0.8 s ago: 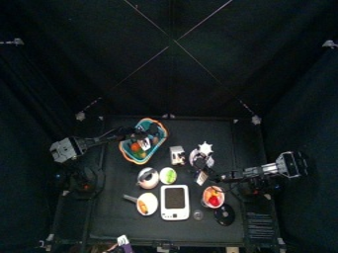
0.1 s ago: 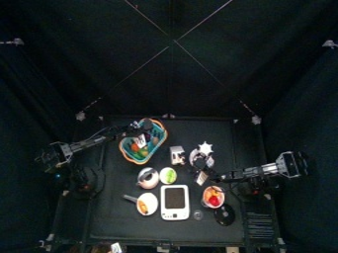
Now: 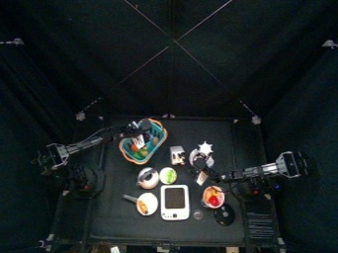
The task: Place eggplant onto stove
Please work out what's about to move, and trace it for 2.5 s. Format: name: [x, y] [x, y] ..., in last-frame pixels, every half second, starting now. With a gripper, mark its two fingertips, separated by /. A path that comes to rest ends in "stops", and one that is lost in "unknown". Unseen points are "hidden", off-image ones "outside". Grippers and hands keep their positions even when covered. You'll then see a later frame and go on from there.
purple eggplant: [147, 136] [154, 158] [165, 179] [175, 200] stops
robot's left gripper: [150, 134]/[153, 143] [160, 162]/[160, 173] [175, 188]/[172, 199] [181, 195]/[178, 206] stops

